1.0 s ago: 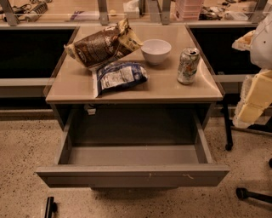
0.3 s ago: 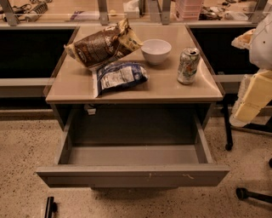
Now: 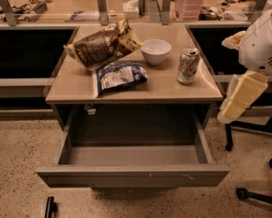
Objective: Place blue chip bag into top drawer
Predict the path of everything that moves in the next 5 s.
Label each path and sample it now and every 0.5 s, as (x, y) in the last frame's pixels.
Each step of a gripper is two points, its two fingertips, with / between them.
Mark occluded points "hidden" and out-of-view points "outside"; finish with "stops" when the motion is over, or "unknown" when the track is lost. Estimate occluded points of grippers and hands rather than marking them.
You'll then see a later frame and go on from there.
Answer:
blue chip bag: (119, 78) (119, 78) (119, 78) (119, 78) (119, 78) (119, 78) (119, 78) (118, 79) (113, 79) stops
robot gripper: (222, 119)/(223, 43) (195, 110)/(200, 44) (180, 107)/(187, 46) (175, 109)/(184, 50) (156, 109)/(163, 56) (140, 105)/(143, 60) (132, 98)/(130, 60) (126, 92)/(123, 62) (124, 85)/(125, 70) (124, 84)/(125, 71) (125, 83)/(126, 72)

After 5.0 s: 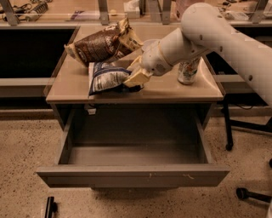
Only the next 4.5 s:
blue chip bag: (114, 79) (118, 80) (125, 91) (132, 103) (133, 109) (134, 133) (131, 149) (131, 154) (131, 154) (133, 156)
robot gripper: (125, 83)/(126, 72) (129, 85)/(131, 72) (136, 96)/(138, 83) (140, 109)/(143, 97) (142, 116)/(145, 105) (143, 140)/(147, 130) (140, 155)/(144, 146) (140, 157)/(145, 148) (141, 157)/(145, 149) (136, 163)/(145, 146)

